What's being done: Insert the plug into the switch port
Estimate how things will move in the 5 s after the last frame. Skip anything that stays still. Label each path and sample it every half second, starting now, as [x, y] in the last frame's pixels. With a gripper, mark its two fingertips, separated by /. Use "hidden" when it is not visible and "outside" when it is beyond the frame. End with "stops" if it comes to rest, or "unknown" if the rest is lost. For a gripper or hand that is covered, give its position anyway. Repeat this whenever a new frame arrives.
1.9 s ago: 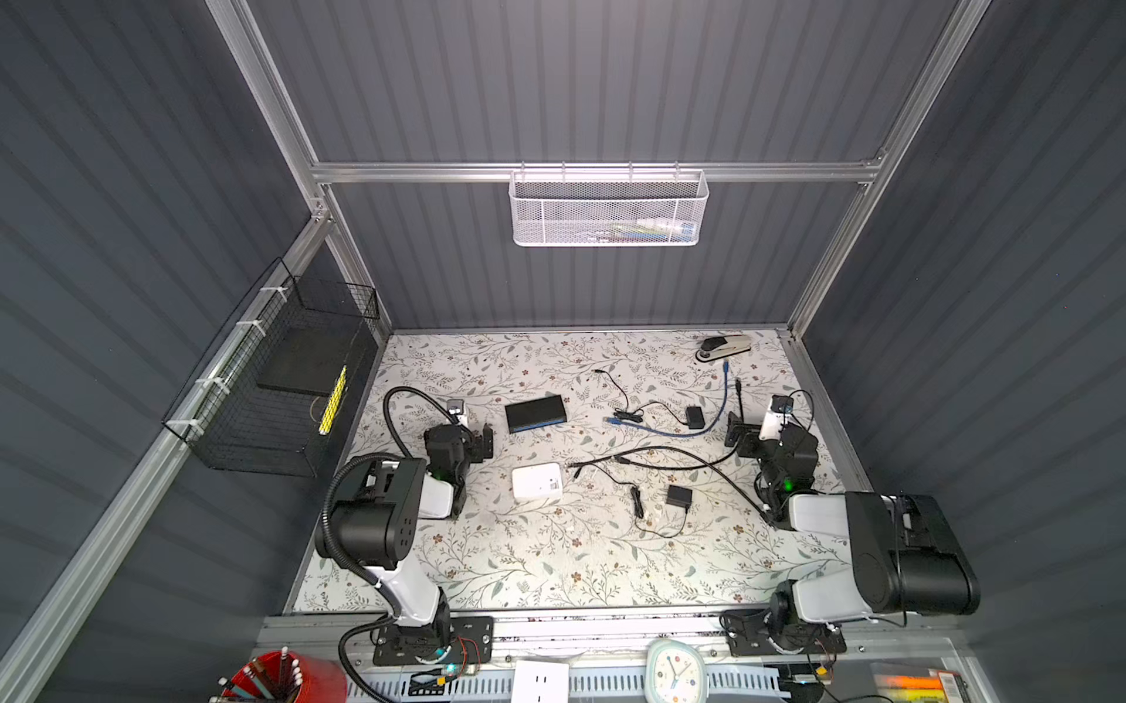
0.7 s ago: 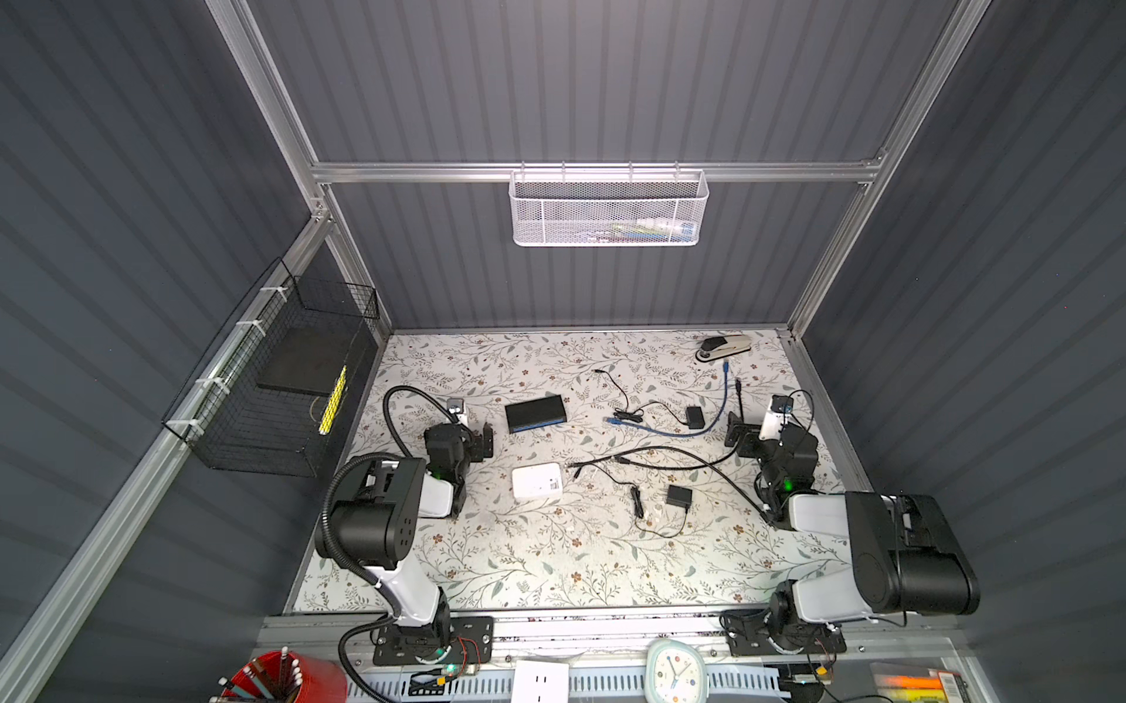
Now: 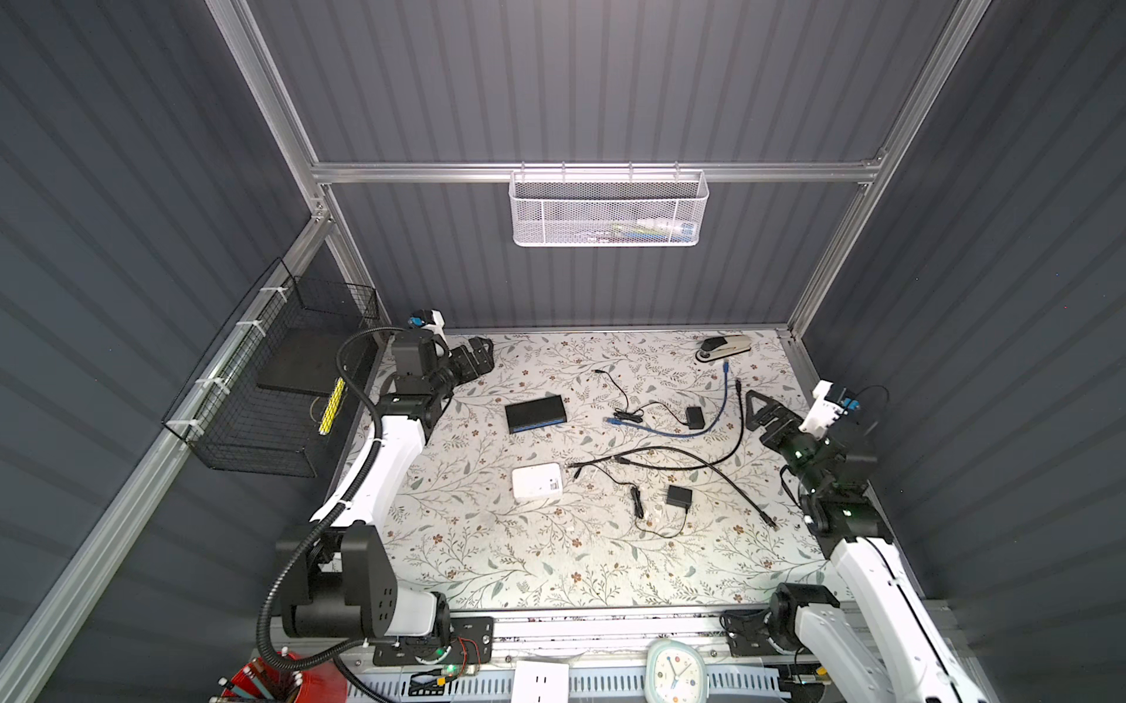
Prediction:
robot's left gripper: [454, 359]/[490, 344] [497, 421]/[534, 402] [494, 444]/[532, 426] [484, 469]/[523, 447] [499, 457]/[542, 446] [509, 452]/[550, 454] [501, 463]/[544, 457] [511, 482]/[555, 476] [515, 449]/[543, 483] [531, 456]/[539, 495] [540, 470]/[544, 500]
robot's right gripper: [751, 392]/[781, 409] [689, 405]/[715, 419] [652, 434]/[684, 444] [646, 431]/[679, 439] [646, 428]/[677, 436] [648, 423]/[676, 430] [641, 438]/[666, 443] [640, 446]/[664, 451] [642, 450]/[665, 452] [658, 452]/[680, 453] [660, 459]/[682, 461]

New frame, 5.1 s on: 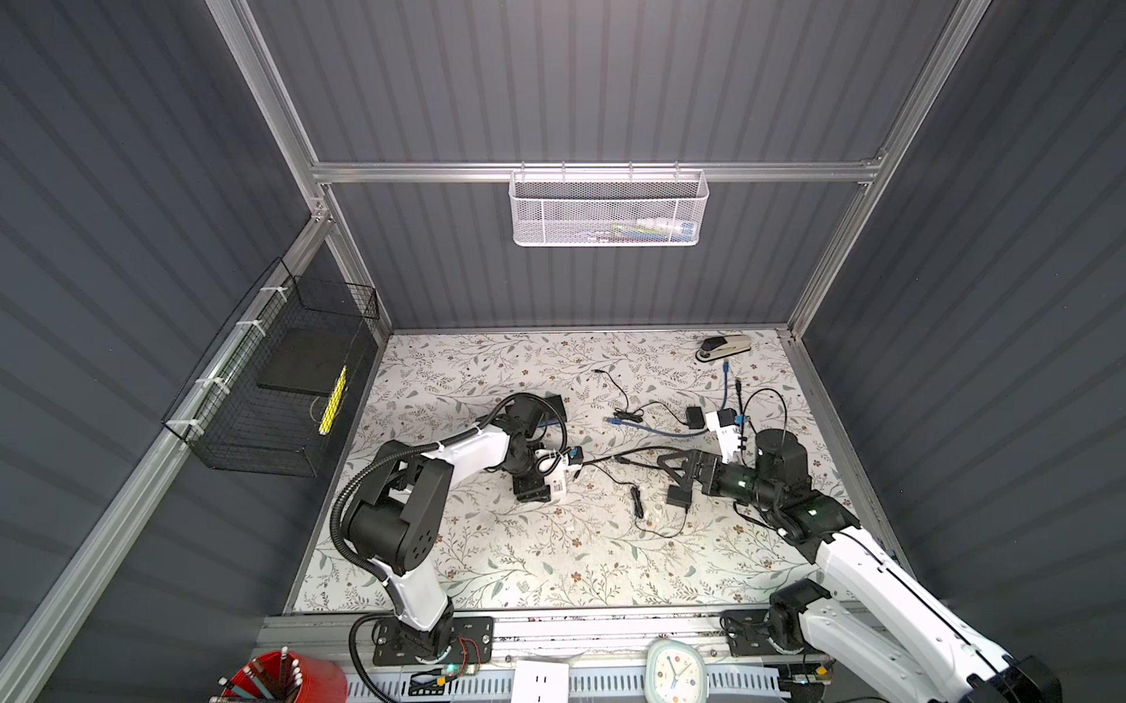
white network switch: [542, 482] [565, 439] [582, 422] [586, 438] [586, 448] [585, 453] [591, 439] [611, 404] [599, 399] [595, 400] [588, 389]
robot's left gripper: [542, 471]/[546, 498] [566, 427]/[569, 460] [586, 409]/[588, 445] [593, 423]/[589, 462] [593, 429]/[588, 468] [592, 431]/[586, 470] [573, 397]/[583, 449] [543, 466]/[561, 432] [580, 423]/[580, 387] [587, 396]/[586, 386] [574, 376]/[570, 367]
robot's right gripper: [660, 458]/[683, 461] [659, 456]/[671, 470] [668, 449]/[673, 461] [645, 446]/[653, 451] [610, 435]/[625, 447] [588, 442]/[595, 447] [608, 433]/[612, 438] [624, 400]/[625, 407] [607, 395]/[608, 403] [598, 397]/[599, 405] [634, 382]/[638, 412]

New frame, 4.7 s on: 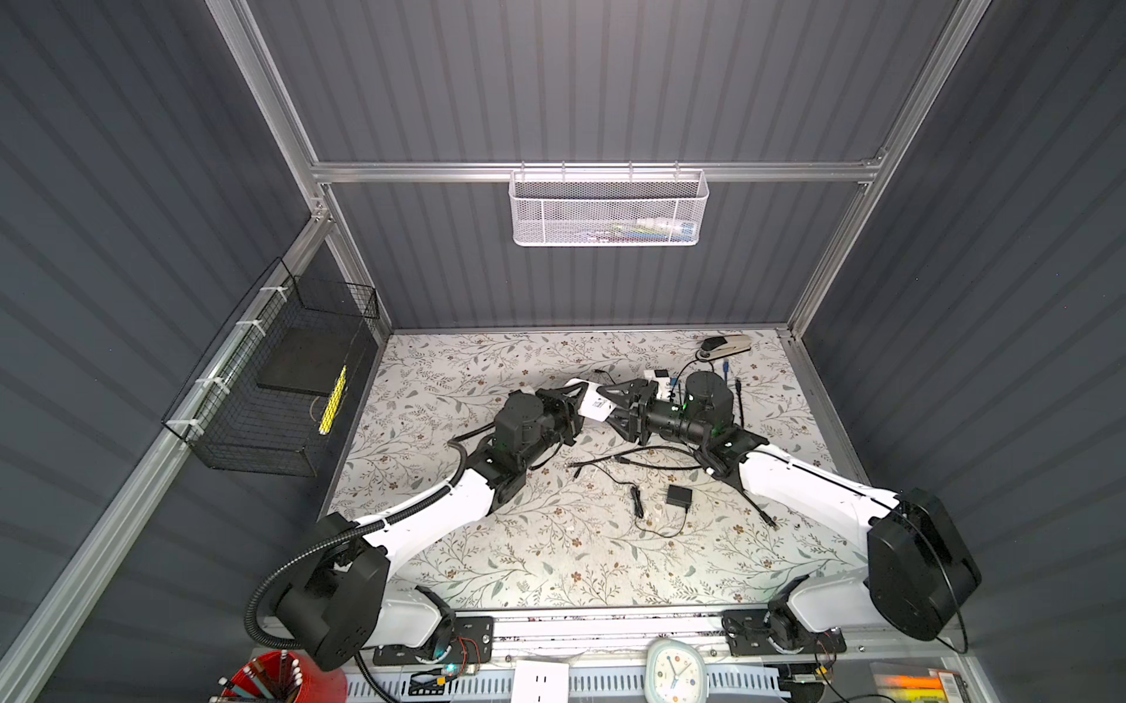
white network switch: [593, 401] [585, 381] [585, 382] [576, 404] [547, 428] [535, 424] [535, 417] [524, 415] [519, 416] [513, 418] [506, 423]
black power adapter with cord and plug: [655, 503] [655, 503] [655, 503] [655, 503] [655, 503] [655, 503] [655, 503] [655, 503] [655, 504] [659, 512] [667, 527]
robot's left gripper: [587, 393]/[586, 384] [569, 359]/[566, 350] [591, 379]/[590, 369] [587, 387]/[587, 377] [542, 419]/[545, 411] [534, 414]/[537, 407] [535, 407]/[539, 401] [526, 406]/[530, 400] [517, 406]/[520, 399] [514, 409]/[518, 402] [507, 413]/[511, 407]
robot's right gripper: [598, 390]/[599, 410] [681, 380]/[687, 400] [682, 404]/[693, 421] [674, 417]/[687, 424] [673, 439]/[699, 434] [713, 432]/[739, 444] [702, 449]/[736, 473] [620, 471]/[653, 465] [597, 484]/[617, 472] [626, 511]/[626, 511] [608, 493]/[636, 466]

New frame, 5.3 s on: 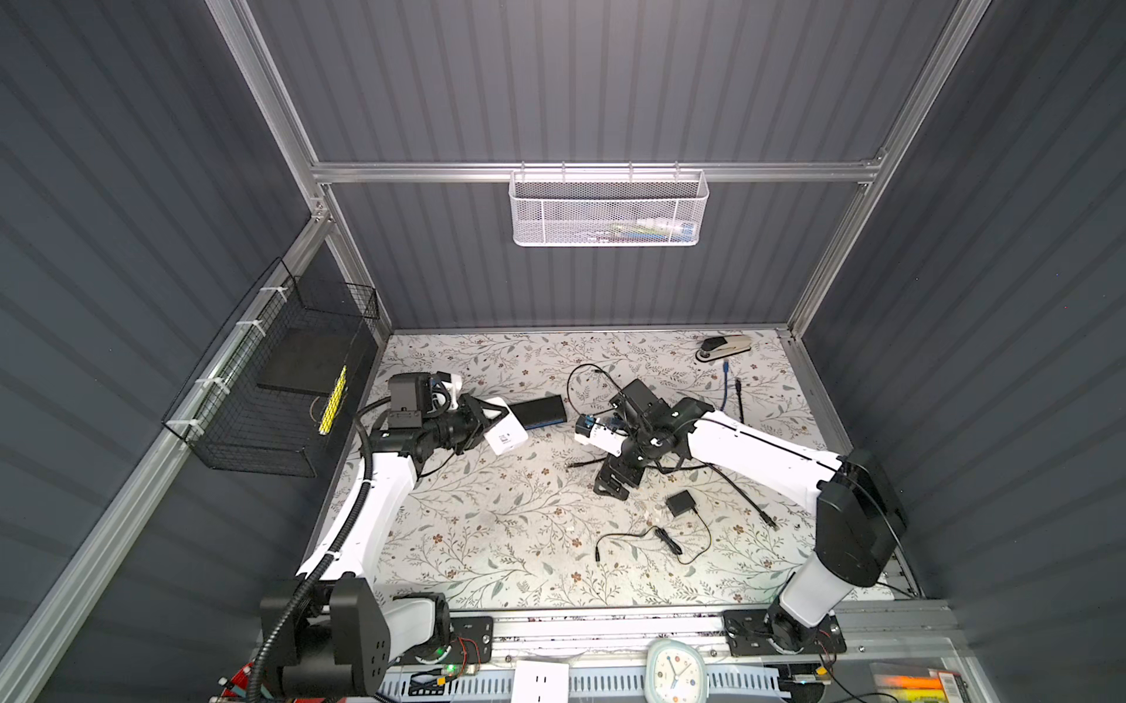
white network switch: [501, 427] [494, 439] stops
robot's left gripper: [500, 418]/[505, 411] [492, 431]/[497, 424] stops
robot's right gripper: [594, 489]/[611, 453] [612, 548]/[605, 518] [591, 538]/[591, 537] [633, 492]/[633, 492] [628, 511]/[643, 505] [618, 508]/[621, 471] [608, 512]/[601, 493] [606, 507]/[601, 494] [610, 508]/[607, 499] stops

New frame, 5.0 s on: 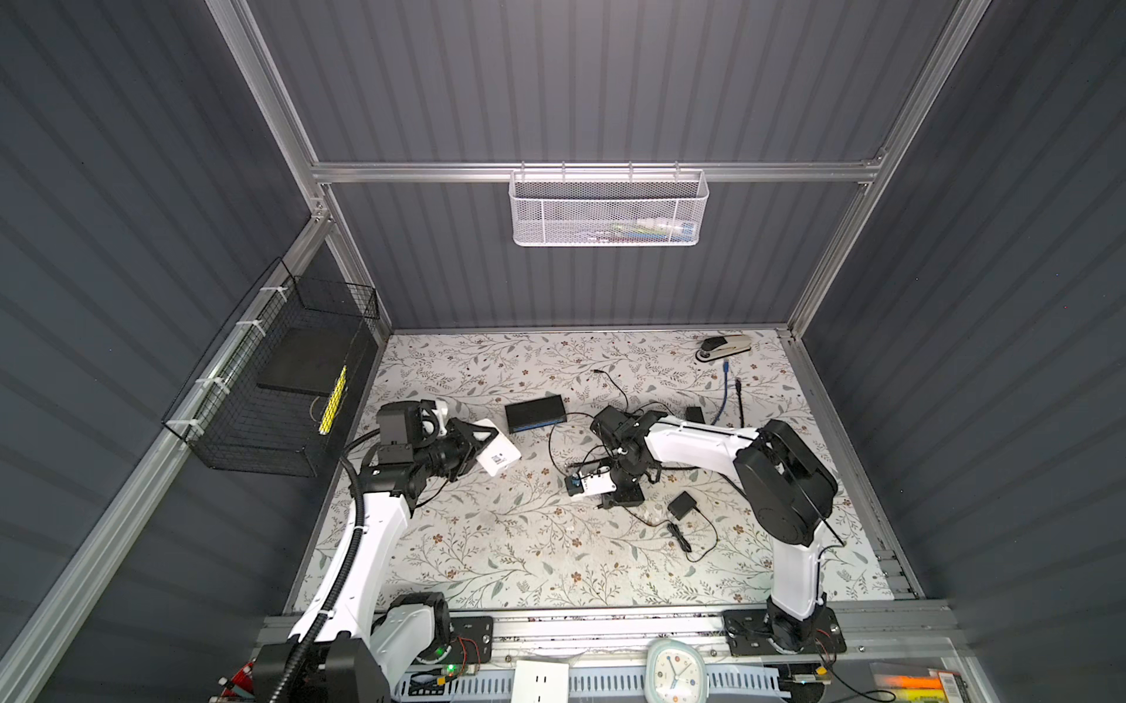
white network switch: [494, 448] [494, 409] [530, 359] [542, 327] [549, 329] [554, 333] [564, 344] stops
black power adapter with cord and plug: [674, 518] [651, 492] [637, 480] [628, 469] [614, 464] [607, 461] [586, 464] stops
robot's left gripper: [491, 439]/[495, 432] [492, 398]/[494, 391] [528, 346]/[529, 340] [544, 313]/[544, 308] [552, 316]/[551, 309] [556, 321]/[553, 313] [571, 332]/[568, 324] stops
robot's right gripper: [605, 503]/[605, 502] [602, 422]/[603, 421] [587, 401]/[588, 400] [575, 391]/[575, 391] [572, 382]/[572, 382] [577, 377]/[577, 377] stops

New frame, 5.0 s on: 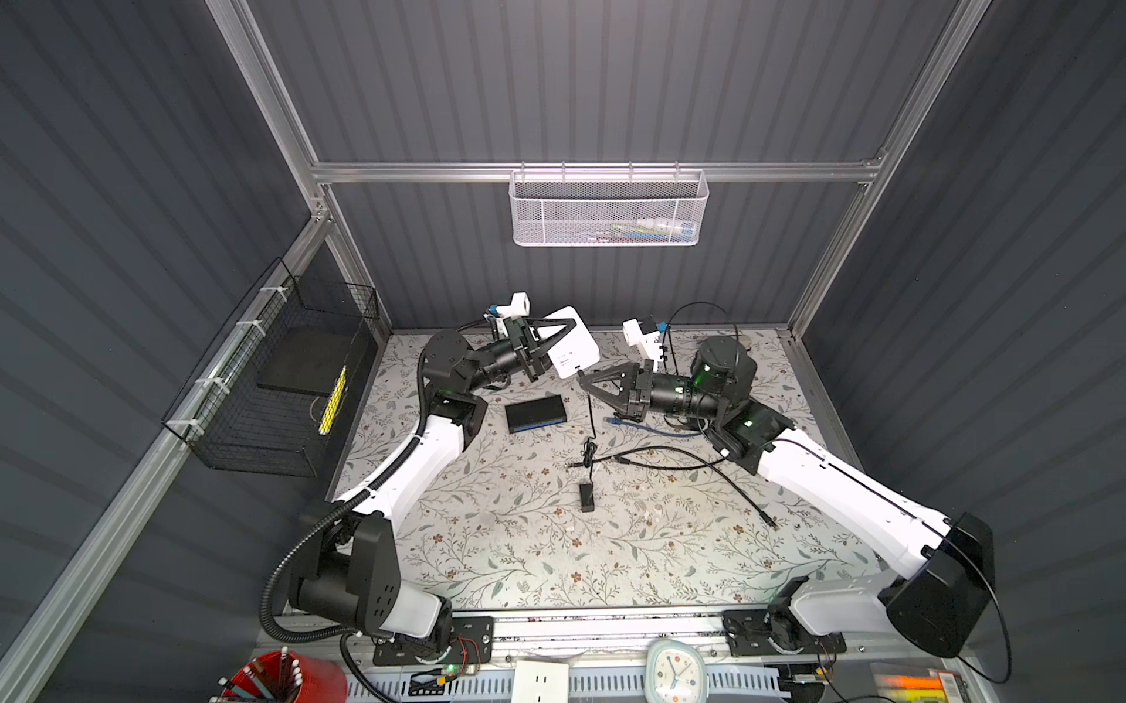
white network switch: [568, 343] [568, 344] [563, 344] [557, 349] [559, 350] [568, 357] [580, 376] [580, 354] [585, 356] [610, 405] [603, 440]
black power adapter with cord and plug: [588, 464] [588, 464] [586, 464] [584, 466] [585, 466] [586, 470] [586, 477] [586, 468] [587, 469] [605, 490] [609, 497]
robot's left gripper: [578, 331]/[575, 323] [579, 335]/[578, 328] [573, 335]/[573, 328] [567, 340]/[568, 333] [570, 338]/[571, 331] [578, 344]/[579, 337] [583, 367]/[584, 361] [597, 343]/[598, 338] [599, 346]/[600, 340] [491, 354]/[501, 325] [506, 427]/[509, 391]
robot's right gripper: [581, 384]/[581, 385] [581, 387]/[581, 388] [574, 388]/[574, 388] [571, 390]/[571, 390] [574, 387]/[574, 387] [576, 386]/[576, 390] [603, 359]/[605, 373] [592, 368]/[593, 379] [589, 362]/[588, 366] [615, 402]/[618, 396] [605, 444]/[606, 434]

